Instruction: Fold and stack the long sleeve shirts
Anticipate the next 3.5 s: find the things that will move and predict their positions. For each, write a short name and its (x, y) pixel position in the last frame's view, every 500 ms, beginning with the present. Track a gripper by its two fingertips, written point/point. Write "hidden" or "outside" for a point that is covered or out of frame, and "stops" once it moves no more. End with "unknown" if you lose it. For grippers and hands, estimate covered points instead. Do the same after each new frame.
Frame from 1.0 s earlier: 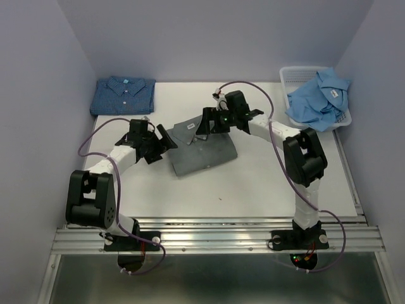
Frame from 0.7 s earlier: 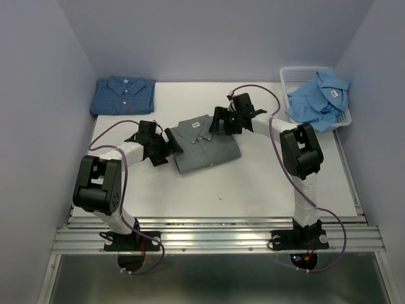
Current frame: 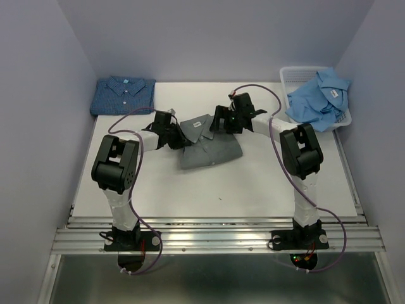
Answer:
folded gray shirt: (209, 143) (192, 128) (165, 108) (147, 89) (150, 89) (141, 92) (132, 95) (127, 96)
robot's left gripper: (190, 144)/(190, 144) (179, 115)/(179, 115) (152, 92)/(152, 92) (137, 68)/(137, 68) (132, 75)/(132, 75) (108, 80)/(108, 80) (91, 79)/(110, 75) (119, 102)/(141, 92)
robot's right gripper: (211, 129)/(228, 132) (221, 129)/(238, 130) (239, 123)/(259, 125) (241, 122)/(261, 123) (243, 123)/(264, 125) (243, 124)/(264, 126) (242, 126)/(263, 128) (256, 131)/(277, 136)

